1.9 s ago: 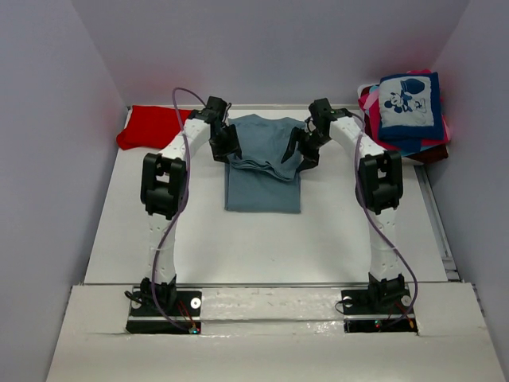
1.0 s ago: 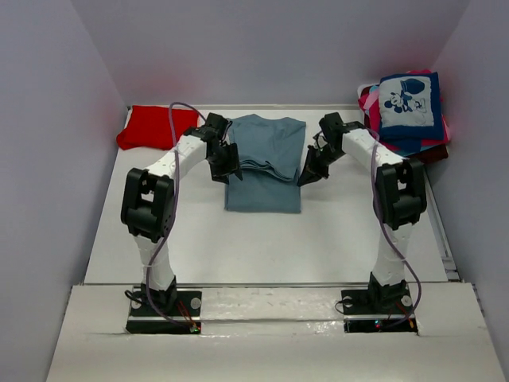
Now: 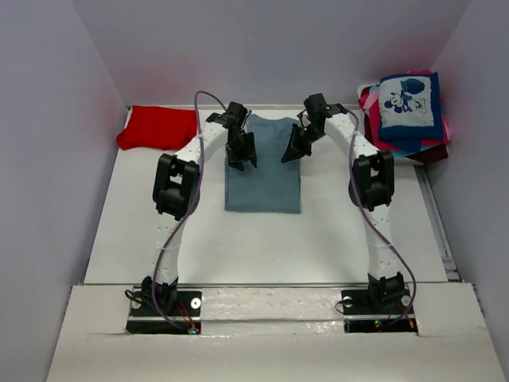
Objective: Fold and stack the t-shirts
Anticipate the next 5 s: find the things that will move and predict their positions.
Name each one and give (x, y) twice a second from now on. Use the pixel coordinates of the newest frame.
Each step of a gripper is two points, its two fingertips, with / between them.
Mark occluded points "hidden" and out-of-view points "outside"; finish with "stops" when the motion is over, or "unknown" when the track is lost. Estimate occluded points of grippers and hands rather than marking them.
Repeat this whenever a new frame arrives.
robot's left gripper: (243, 169)/(255, 166) (234, 169)/(246, 165) (234, 168)/(245, 165) (227, 196)/(239, 192) (226, 220)/(241, 214) (216, 211)/(230, 204) (218, 210)/(232, 202) (221, 204)/(235, 196) stops
robot's right gripper: (282, 162)/(282, 162) (286, 176)/(286, 176) (286, 176)/(289, 178) (294, 197)/(306, 204) (295, 212)/(307, 220) (292, 209)/(304, 218) (289, 209)/(301, 218) (288, 208)/(299, 218) (285, 206)/(295, 217) (296, 197)/(307, 208) (295, 197)/(305, 208)

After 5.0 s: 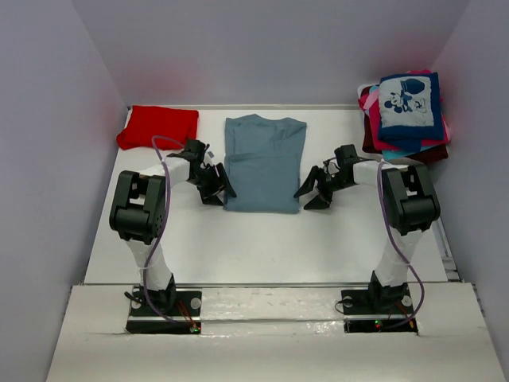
blue-grey t-shirt: (264, 164) (264, 164) (264, 164) (264, 164) (264, 165) (265, 173) (265, 189) (270, 201) (270, 204) (270, 188) (263, 166)
robot's left gripper: (223, 204)/(236, 196) (224, 204)/(237, 195) (226, 204)/(238, 195) (228, 204)/(235, 199) (231, 204)/(231, 204) (233, 210)/(233, 210) (236, 229)/(236, 229) (236, 237)/(236, 237) (232, 239)/(232, 239) (242, 197)/(242, 197) (235, 161)/(235, 161)
robot's right gripper: (295, 197)/(305, 208) (293, 198)/(302, 209) (289, 198)/(298, 208) (291, 201)/(295, 205) (293, 203)/(293, 204) (296, 210)/(296, 210) (301, 222)/(301, 222) (307, 237)/(307, 237) (309, 241)/(310, 241) (303, 203)/(303, 204) (295, 167)/(295, 168)

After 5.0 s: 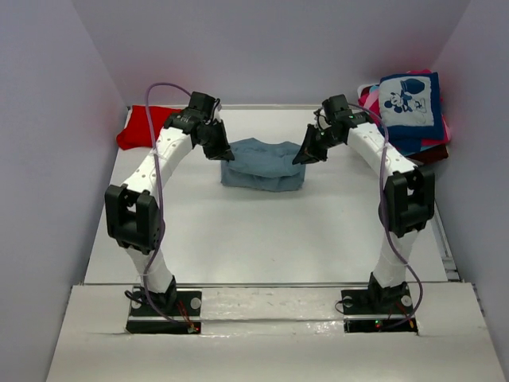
blue-grey t-shirt: (263, 166) (261, 155) (260, 149) (260, 140) (261, 137) (262, 137) (262, 137) (262, 137) (263, 143) (263, 163) (255, 183)
robot's left gripper: (233, 158)/(233, 158) (233, 140)/(233, 140) (234, 134)/(234, 134) (219, 122)/(233, 117) (212, 128)/(233, 121) (211, 160)/(232, 153) (217, 152)/(237, 144) (226, 153)/(241, 146) (235, 152)/(235, 152) (230, 177)/(230, 177) (221, 205)/(229, 202)
robot's right gripper: (294, 163)/(294, 163) (293, 145)/(293, 145) (290, 136)/(290, 136) (288, 118)/(290, 119) (285, 124)/(303, 134) (289, 148)/(307, 157) (290, 148)/(303, 155) (290, 148)/(296, 152) (292, 156)/(294, 158) (300, 176)/(302, 177) (309, 204)/(312, 206)

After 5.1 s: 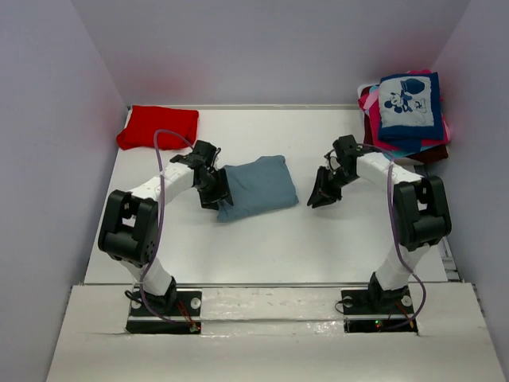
robot's left gripper: (219, 208)/(232, 203) (222, 183)/(240, 177) (244, 184)/(258, 179) (243, 184)/(257, 179) (218, 189)/(233, 182) (201, 181)/(216, 174) (205, 170)/(213, 166) (245, 168)/(248, 166) (265, 185)/(268, 183) (261, 186)/(265, 184) (258, 185)/(262, 184)
robot's right gripper: (307, 205)/(312, 207) (294, 190)/(299, 192) (280, 195)/(284, 197) (278, 198)/(282, 200) (278, 198)/(282, 201) (279, 199)/(284, 201) (281, 197)/(285, 199) (281, 194)/(284, 195) (280, 193)/(283, 194) (277, 196)/(281, 198) (271, 208)/(275, 210)

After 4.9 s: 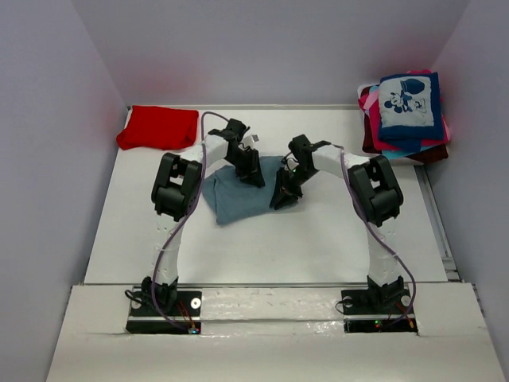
blue-grey t-shirt: (250, 189) (235, 187) (238, 189) (248, 194) (249, 197) (249, 197) (249, 197) (249, 197) (259, 195) (271, 190) (273, 188)
robot's left gripper: (259, 185)/(263, 184) (244, 181)/(248, 179) (246, 182)/(250, 181) (260, 192)/(264, 192) (259, 184)/(265, 183) (252, 202)/(258, 200) (246, 219)/(252, 216) (247, 218)/(253, 215) (236, 209)/(242, 206) (243, 188)/(249, 185) (245, 180)/(251, 178)
robot's right gripper: (271, 206)/(275, 208) (270, 208)/(274, 211) (263, 180)/(267, 182) (264, 178)/(268, 180) (265, 181)/(270, 183) (267, 187)/(272, 189) (271, 182)/(275, 184) (272, 185)/(276, 187) (282, 198)/(286, 201) (286, 214)/(290, 216) (279, 220)/(284, 221)

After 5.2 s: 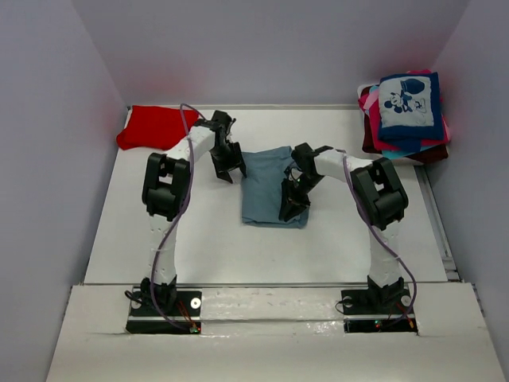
blue-grey t-shirt: (273, 188) (273, 188) (273, 188) (273, 188) (273, 188) (274, 188) (275, 188) (277, 188) (266, 177) (233, 158) (198, 145)
robot's left gripper: (232, 181)/(245, 176) (223, 189)/(240, 179) (230, 195)/(245, 184) (234, 194)/(248, 183) (242, 195)/(253, 183) (246, 195)/(256, 181) (259, 191)/(269, 178) (264, 192)/(266, 190) (252, 182)/(255, 181) (210, 156)/(213, 156) (176, 133)/(179, 133)
robot's right gripper: (280, 219)/(284, 220) (276, 196)/(282, 197) (278, 190)/(284, 192) (284, 188)/(290, 190) (284, 190)/(290, 192) (284, 190)/(290, 192) (285, 190)/(291, 192) (285, 190)/(291, 192) (280, 178)/(296, 183) (284, 174)/(300, 178) (292, 192)/(309, 196)

